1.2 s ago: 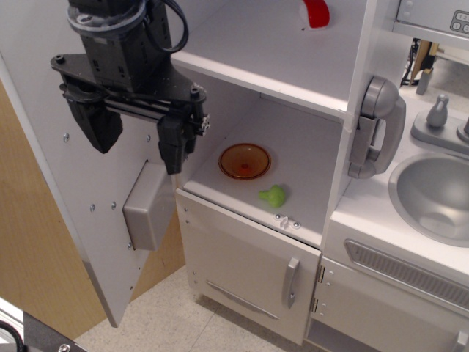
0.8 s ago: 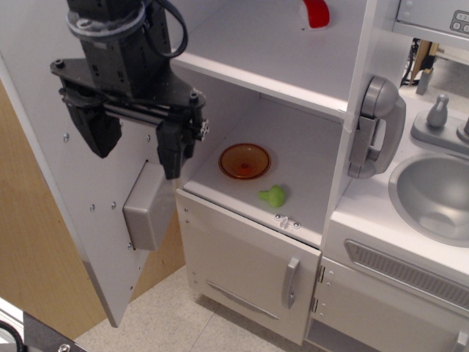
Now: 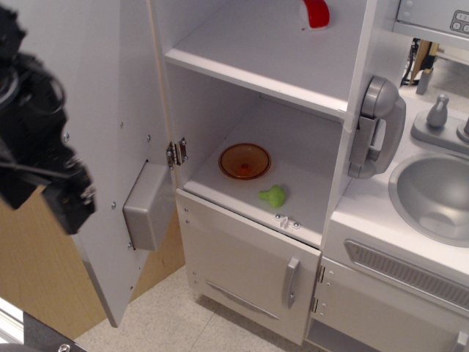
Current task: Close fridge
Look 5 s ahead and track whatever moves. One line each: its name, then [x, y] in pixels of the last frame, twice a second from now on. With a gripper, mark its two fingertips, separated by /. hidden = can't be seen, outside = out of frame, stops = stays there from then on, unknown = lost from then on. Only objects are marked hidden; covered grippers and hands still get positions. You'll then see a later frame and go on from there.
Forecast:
white upper fridge door: [98, 121] [98, 121] [106, 123] [126, 127] [145, 131] [185, 130] [211, 128] [219, 125] [237, 120] [249, 115] [254, 112]
black robot gripper: [15, 208]/[72, 233] [5, 195]/[42, 219] [10, 186]/[38, 210] [33, 184]/[74, 206] [57, 182]/[110, 202] [90, 154]/[145, 170] [116, 124]/[171, 134] [136, 96]/[190, 102] [165, 93]/[218, 101] [179, 83]/[231, 88] [186, 73]/[238, 76]

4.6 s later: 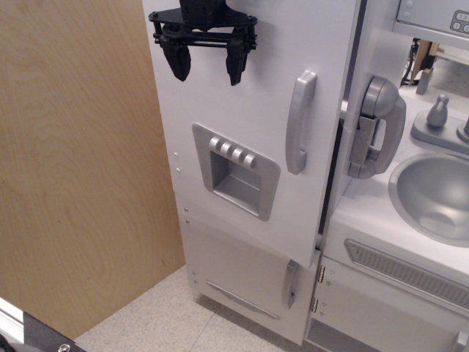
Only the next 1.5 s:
black robot gripper: [182, 81]/[234, 85] [187, 71]/[239, 74] [190, 67]/[242, 68] [191, 75]/[243, 77]

